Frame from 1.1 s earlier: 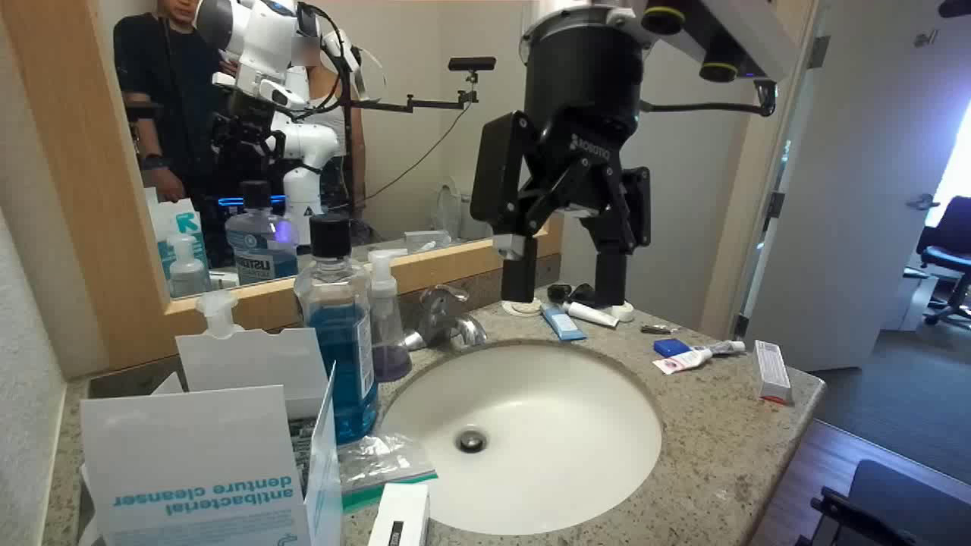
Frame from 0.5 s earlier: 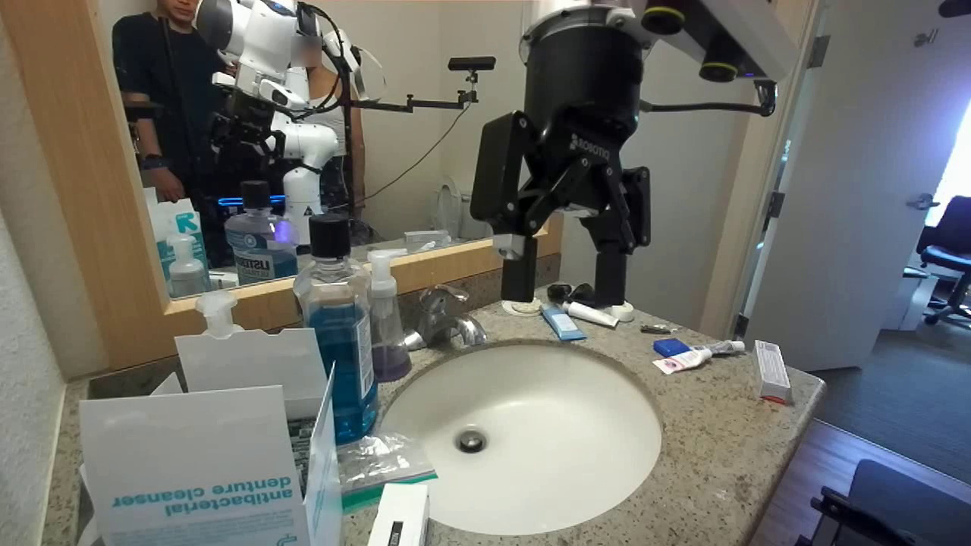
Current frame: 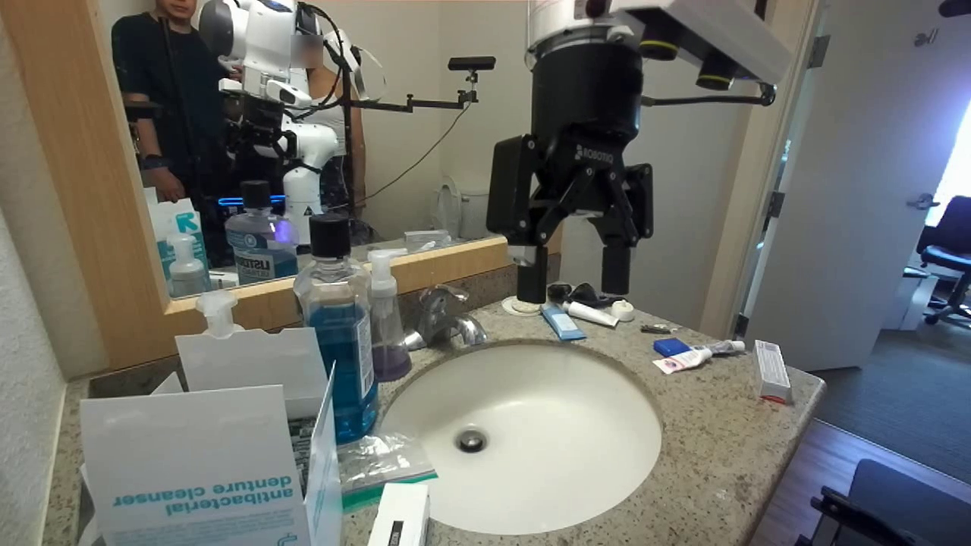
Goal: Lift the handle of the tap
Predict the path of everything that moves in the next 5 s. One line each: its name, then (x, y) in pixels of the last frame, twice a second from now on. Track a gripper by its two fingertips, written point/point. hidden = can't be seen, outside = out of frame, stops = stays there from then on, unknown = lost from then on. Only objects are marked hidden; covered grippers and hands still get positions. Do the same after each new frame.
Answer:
gripper: (608, 294)/(533, 301) (600, 282)/(532, 296) (585, 287)/(521, 300) (581, 282)/(520, 292) (570, 282)/(517, 290) (539, 292)/(516, 297) (510, 291)/(510, 291) (498, 292)/(498, 292) (497, 297)/(497, 297) (488, 304)/(488, 304) (471, 312)/(471, 312)

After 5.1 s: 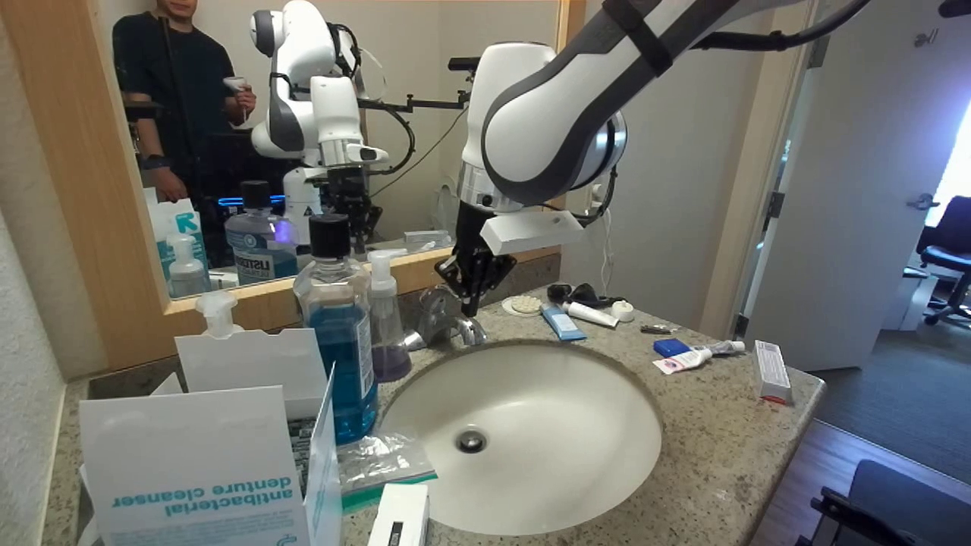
gripper: (469, 313)/(469, 313) (472, 309)/(472, 309) (467, 311)/(467, 311) (467, 308)/(466, 309) (466, 307)/(466, 307) (465, 293)/(464, 293) (464, 283)/(464, 283) (463, 282)/(463, 282) (449, 295)/(449, 296) (463, 319)/(463, 319) (500, 329)/(500, 330)

